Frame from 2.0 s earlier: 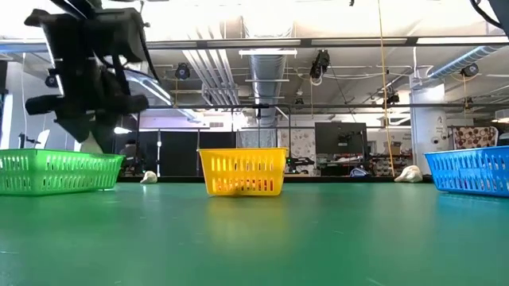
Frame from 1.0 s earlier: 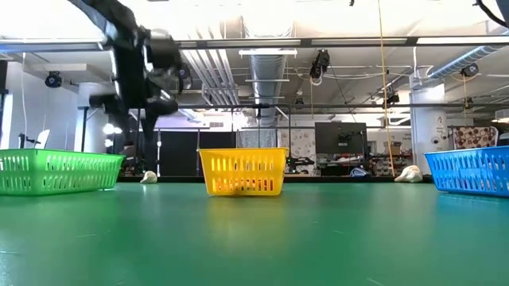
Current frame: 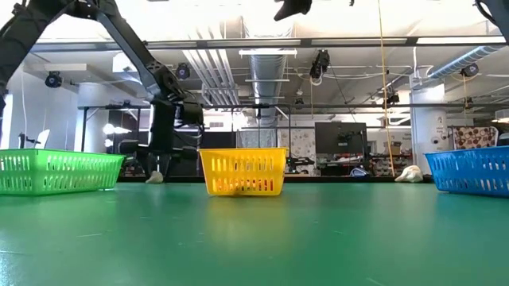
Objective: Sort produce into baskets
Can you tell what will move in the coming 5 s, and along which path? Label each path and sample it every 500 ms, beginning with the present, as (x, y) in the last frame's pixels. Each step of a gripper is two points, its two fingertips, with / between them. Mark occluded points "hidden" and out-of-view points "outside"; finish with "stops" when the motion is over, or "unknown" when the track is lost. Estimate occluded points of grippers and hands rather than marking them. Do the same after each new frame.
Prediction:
white garlic bulb: (155, 178) (153, 142) (86, 133) hidden hidden hidden hidden hidden hidden hidden hidden
robot's left gripper: (151, 181)/(166, 182) (158, 157)/(165, 157) (97, 137)/(103, 138) (50, 165)/(57, 169) (97, 119)/(108, 118) (189, 37)/(190, 20) (182, 63)/(181, 44) (183, 65)/(183, 51) (196, 52)/(199, 41) (184, 19)/(186, 10) (97, 37)/(91, 20)
robot's right gripper: (277, 10)/(276, 25) (274, 6)/(278, 25) outside outside outside outside outside outside outside outside/(489, 105) (307, 187)/(266, 186)

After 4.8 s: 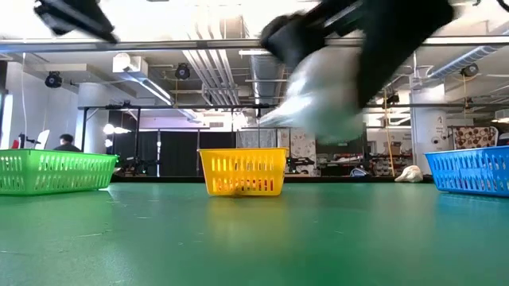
white garlic bulb: (326, 95) (241, 175) (248, 175) (246, 176) (242, 176) (203, 161) (122, 124) (57, 94) hidden hidden hidden
robot's left gripper: (122, 35)/(120, 26) (115, 46)/(109, 28) (177, 92)/(139, 72) (229, 135)/(179, 111) (283, 174)/(238, 185) (296, 212)/(268, 226) (188, 100)/(173, 102) (68, 129)/(67, 135) (52, 161)/(58, 169) (82, 130)/(92, 129) (180, 21)/outside
robot's right gripper: (369, 124)/(316, 131) (269, 209)/(235, 204) (352, 6)/(328, 56) outside/(324, 11) outside/(323, 14) outside/(325, 15) outside/(317, 18) outside/(302, 23) outside/(319, 31) (299, 22)/(315, 35) (363, 117)/(381, 111)

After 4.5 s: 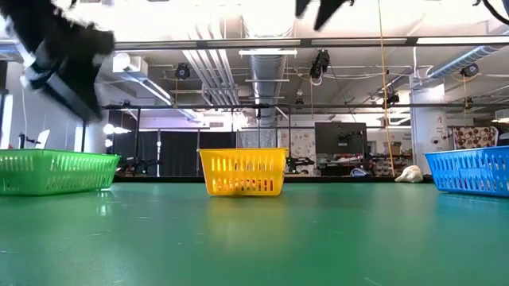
beige garlic bulb: (410, 175) (410, 175) (411, 175) (412, 175) (409, 175) (391, 170) (368, 165) (345, 159) (358, 152) (275, 187) (220, 185)
robot's left gripper: (82, 130)/(92, 129) (180, 21)/outside (190, 50)/(197, 34) (190, 59)/(199, 46) (180, 68)/(190, 54) (180, 77)/(191, 64) (182, 85)/(193, 72) (148, 71)/(155, 61) (132, 103)/(138, 89) (92, 134)/(81, 105) (109, 167)/(89, 155)
robot's right gripper: (299, 22)/(315, 35) (363, 117)/(381, 111) (393, 169)/(409, 161) (395, 181)/(410, 173) (396, 160)/(411, 155) (397, 181)/(414, 176) (388, 191)/(406, 187) (346, 183)/(357, 181) (396, 178)/(386, 174) (257, 227)/(259, 216) (235, 156)/(247, 150)

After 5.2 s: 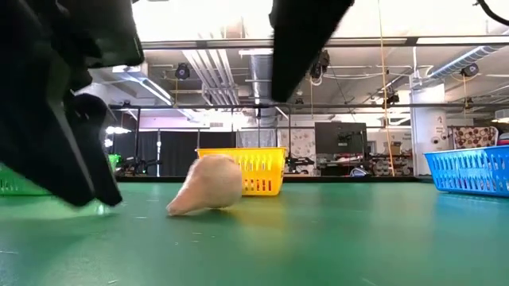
beige garlic bulb: (208, 185) (193, 182) (220, 185) (212, 183) (212, 182) (177, 148) (137, 145) (98, 143) (81, 143) (91, 150) (91, 157)
robot's left gripper: (116, 198)/(91, 197) (106, 187)/(114, 191) (164, 188)/(204, 183) (200, 195)/(239, 202) (218, 185)/(248, 195) (202, 157)/(212, 158) (91, 74)/(94, 74) (68, 109)/(76, 113) (76, 157)/(86, 160) (94, 140)/(112, 141) (128, 72)/(138, 52)
robot's right gripper: (279, 122)/(279, 119) outside/(464, 77) outside/(493, 76) (411, 79)/(404, 85) (385, 82)/(388, 83) (329, 84)/(341, 79) (260, 96)/(284, 91) (265, 116)/(291, 113) (288, 100)/(315, 102) (322, 50)/(338, 50) outside

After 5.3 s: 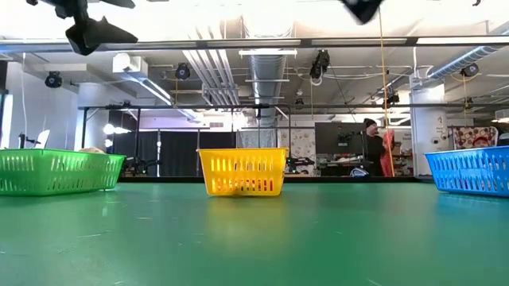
robot's left gripper: (138, 38)/(136, 8) (140, 20)/outside (138, 27)/(131, 4) (122, 38)/(108, 16) (114, 46)/(88, 23) (108, 52)/(75, 30) (132, 50)/(106, 30) (133, 119)/(113, 107) stops
robot's right gripper: outside/(308, 4) (276, 16)/(276, 19) outside outside (331, 4)/(329, 7) outside (446, 3)/(440, 6) (418, 52)/(415, 54) (420, 113)/(417, 115) (421, 118)/(417, 119) (420, 105)/(417, 106)

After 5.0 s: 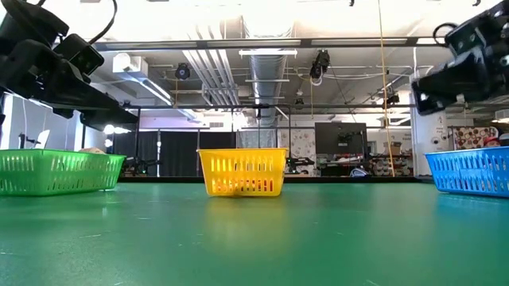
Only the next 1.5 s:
robot's right gripper: (420, 105)/(417, 106) (421, 80)/(418, 82) stops

